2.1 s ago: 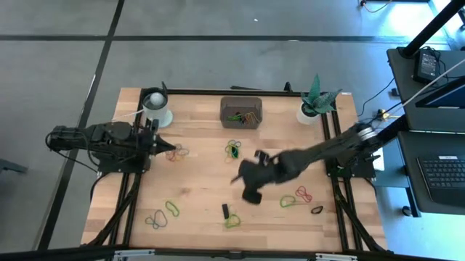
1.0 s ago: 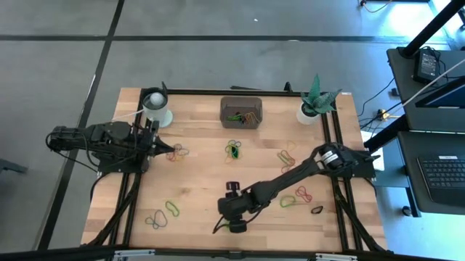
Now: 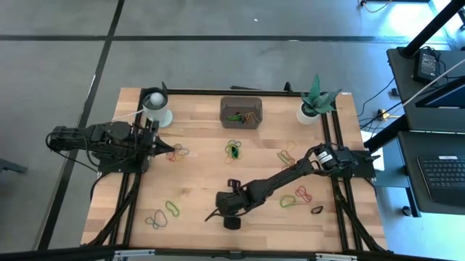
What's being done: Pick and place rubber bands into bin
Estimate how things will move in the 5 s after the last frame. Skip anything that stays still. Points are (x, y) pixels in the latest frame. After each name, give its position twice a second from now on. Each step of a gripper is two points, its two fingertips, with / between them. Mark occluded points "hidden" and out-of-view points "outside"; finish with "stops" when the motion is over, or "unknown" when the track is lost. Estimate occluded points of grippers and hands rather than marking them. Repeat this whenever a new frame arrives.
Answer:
robot's left gripper: (175, 150)/(175, 151) (175, 150)/(175, 151) (176, 148)/(176, 148) (185, 141)/(185, 141) (199, 134)/(199, 134) (205, 131)/(205, 131) (205, 131)/(205, 131) (204, 128)/(204, 129) (207, 131)/(207, 131) (227, 139)/(227, 139) (236, 148)/(236, 151)
robot's right gripper: (224, 207)/(224, 207) (232, 196)/(232, 196) (245, 166)/(245, 165) (251, 112)/(251, 112) (247, 108)/(247, 108) (248, 115)/(248, 114) (248, 116)/(250, 111) (256, 100)/(258, 98) (268, 116)/(268, 116) (282, 143)/(282, 143) (289, 144)/(289, 144)

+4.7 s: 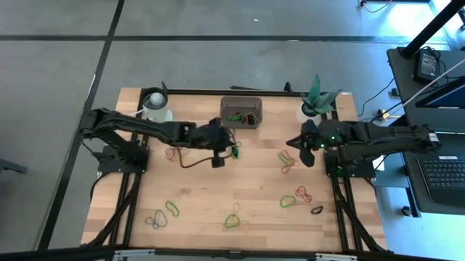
robot's left gripper: (233, 144)/(234, 145) (236, 150)/(237, 155) (234, 151)/(236, 157) (233, 153)/(234, 155) (236, 151)/(236, 152) (236, 139)/(236, 139) (231, 123)/(232, 123) (230, 94)/(230, 94) (236, 94)/(236, 95) (235, 107)/(235, 107) (231, 105)/(231, 108)

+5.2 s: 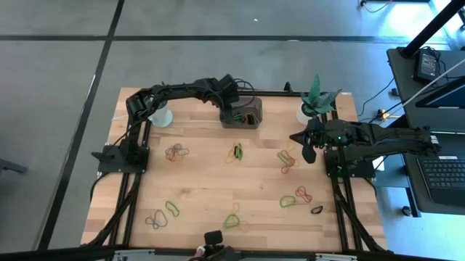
robot's left gripper: (229, 105)/(230, 109) (232, 103)/(233, 107) (233, 115)/(233, 115) (230, 146)/(230, 146) (212, 159)/(212, 159) (191, 159)/(191, 159) (183, 161)/(183, 161) (182, 163)/(182, 163) (183, 161)/(183, 161) (185, 156)/(185, 156) (185, 156)/(185, 157)
robot's right gripper: (289, 138)/(290, 138) (289, 138)/(290, 138) (289, 138)/(290, 138) (289, 138)/(290, 138) (285, 137)/(285, 137) (274, 152)/(274, 152) (289, 184)/(289, 182) (282, 200)/(282, 193) (289, 202)/(288, 197) (288, 200)/(288, 200) (281, 196)/(281, 196)

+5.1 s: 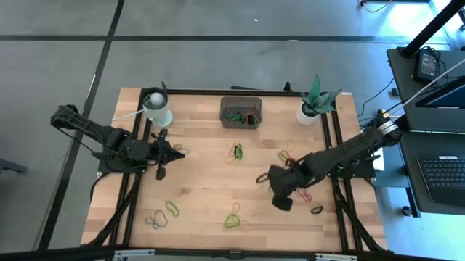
robot's left gripper: (185, 156)/(185, 157) (185, 156)/(185, 157) (186, 151)/(186, 151) (186, 140)/(186, 140) (186, 135)/(186, 135) (186, 136)/(186, 136) (186, 137)/(186, 138) (187, 141)/(187, 141) (186, 136)/(187, 138) (178, 131)/(180, 134) (167, 145)/(169, 147)
robot's right gripper: (278, 190)/(278, 190) (256, 150)/(256, 149) (244, 110)/(244, 110) (250, 107)/(250, 107) (248, 110)/(249, 109) (249, 111)/(252, 108) (257, 119)/(258, 118) (272, 165)/(272, 165) (277, 183)/(277, 183) (273, 173)/(273, 173) (276, 161)/(276, 161)

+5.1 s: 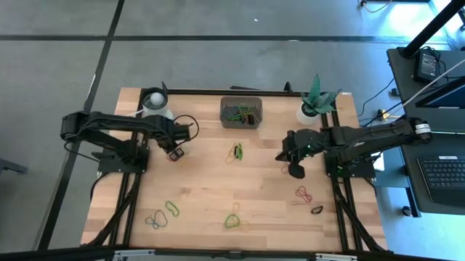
red rubber band: (173, 153) (173, 153) (173, 153) (173, 153) hidden hidden (204, 141) (229, 124) hidden hidden hidden
robot's left gripper: (169, 145)/(171, 147) (170, 144)/(172, 146) (172, 145)/(174, 147) (172, 146)/(173, 147) (173, 147)/(173, 147) (180, 144)/(180, 144) (200, 133)/(200, 133) (233, 102)/(233, 102) (241, 99)/(241, 100) (231, 108)/(231, 108) (230, 110)/(231, 112)
robot's right gripper: (276, 160)/(276, 160) (276, 161)/(276, 160) (276, 160)/(276, 160) (276, 160)/(276, 160) (276, 160)/(276, 160) (276, 157)/(276, 157) (276, 156)/(276, 155) (276, 156)/(276, 156) (276, 156)/(276, 155) (276, 148)/(276, 148) (276, 148)/(276, 148)

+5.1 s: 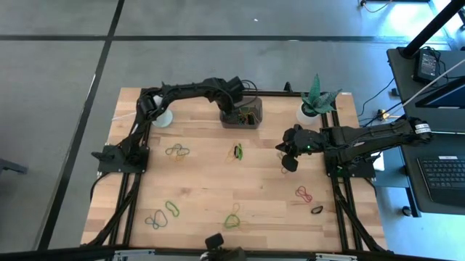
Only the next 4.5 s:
robot's left gripper: (230, 110)/(232, 113) (229, 105)/(232, 108) (226, 109)/(227, 112) (221, 131)/(221, 131) (205, 142)/(205, 142) (187, 145)/(187, 145) (182, 142)/(182, 142) stops
robot's right gripper: (276, 148)/(276, 148) (276, 149)/(276, 148) (276, 149)/(276, 149) (275, 148)/(275, 148) (271, 147)/(271, 146) (265, 132)/(265, 132) (284, 136)/(284, 135) (291, 143)/(297, 143) (285, 148)/(296, 148) (290, 149)/(296, 149)

